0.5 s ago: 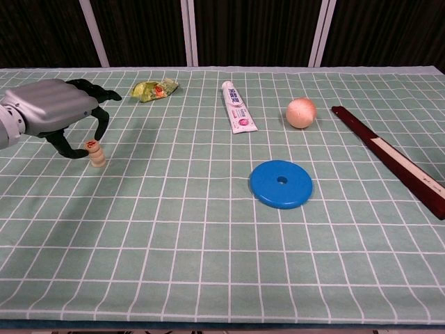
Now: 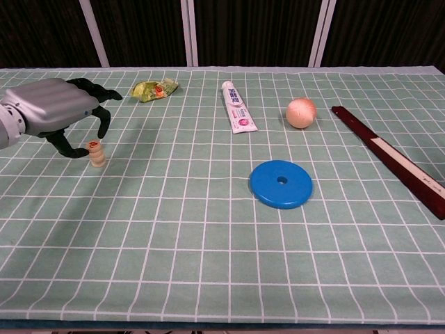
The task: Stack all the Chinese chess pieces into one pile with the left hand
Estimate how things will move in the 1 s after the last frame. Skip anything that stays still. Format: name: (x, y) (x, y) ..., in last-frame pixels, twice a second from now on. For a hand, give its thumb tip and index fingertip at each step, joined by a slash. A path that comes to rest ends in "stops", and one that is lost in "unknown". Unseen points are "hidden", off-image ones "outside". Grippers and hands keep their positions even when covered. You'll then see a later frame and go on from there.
silver and black robot hand: (88, 152)/(100, 136) (58, 126)/(82, 97) outside

